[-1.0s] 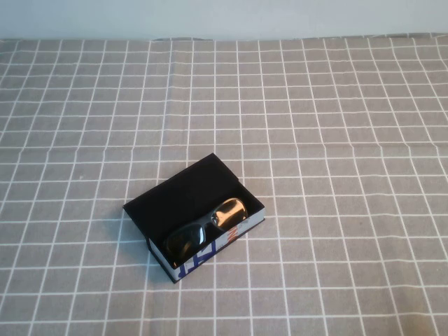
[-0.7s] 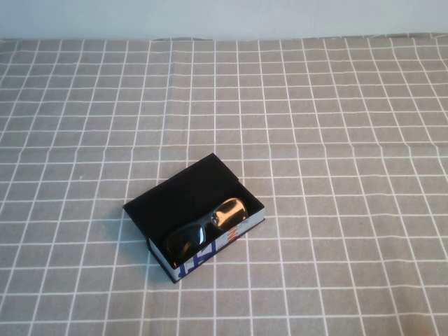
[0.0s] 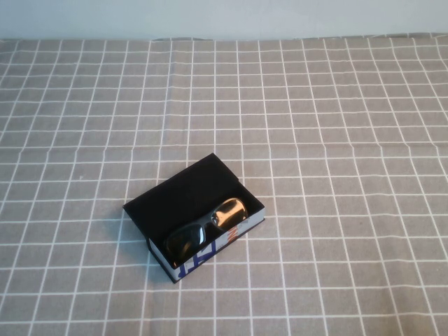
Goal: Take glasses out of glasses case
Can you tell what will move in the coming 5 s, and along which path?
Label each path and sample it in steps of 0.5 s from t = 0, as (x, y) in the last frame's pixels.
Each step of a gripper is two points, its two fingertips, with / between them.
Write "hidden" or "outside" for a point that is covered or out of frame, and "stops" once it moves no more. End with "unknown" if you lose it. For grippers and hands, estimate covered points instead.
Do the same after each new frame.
robot's right gripper: outside outside outside (347, 195)/(347, 195) (234, 228)/(232, 217) (206, 227)/(200, 208) (212, 229)/(206, 215) (217, 228)/(210, 215) (215, 234)/(207, 221) (214, 236)/(206, 224) (213, 233)/(207, 223)

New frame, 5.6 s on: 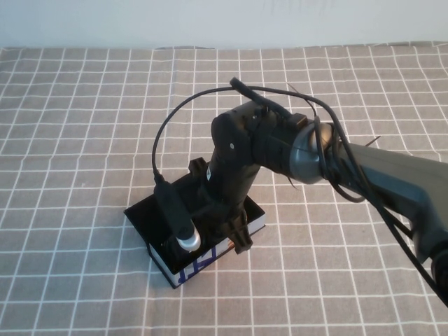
black sunglasses: (206, 234) (207, 232) (209, 194) (306, 207) (313, 225) (321, 244) (322, 248) stops
open black glasses case: (195, 221) (197, 220) (198, 213) (197, 208) stops
robot's right gripper: (213, 236)/(204, 219) (212, 232)/(207, 222) (217, 200)/(215, 195) (296, 209)/(301, 206) (317, 236)/(323, 236) (317, 244)/(341, 243) (370, 229)/(373, 229) (441, 256)/(441, 256) outside outside outside

